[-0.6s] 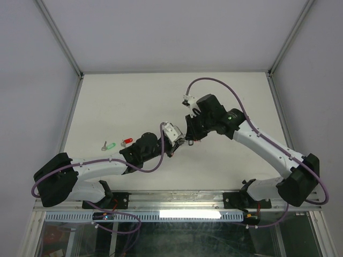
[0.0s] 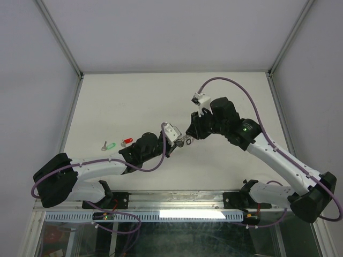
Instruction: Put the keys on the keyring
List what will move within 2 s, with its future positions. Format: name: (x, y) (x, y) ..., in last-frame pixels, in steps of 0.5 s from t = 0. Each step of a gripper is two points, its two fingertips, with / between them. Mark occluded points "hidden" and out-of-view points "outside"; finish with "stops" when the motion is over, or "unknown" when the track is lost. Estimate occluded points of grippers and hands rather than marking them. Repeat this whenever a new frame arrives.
key with black tag: (189, 141) (187, 143) hidden hidden (184, 159)
robot's left gripper: (180, 141)/(181, 142) (179, 141)/(180, 143) (176, 140)/(177, 141) (181, 140)/(183, 143) (182, 143)/(189, 152)
robot's right gripper: (187, 132)/(189, 130) (185, 140)/(190, 137) (193, 137)/(200, 134) (196, 132)/(208, 129) (193, 133)/(210, 128)

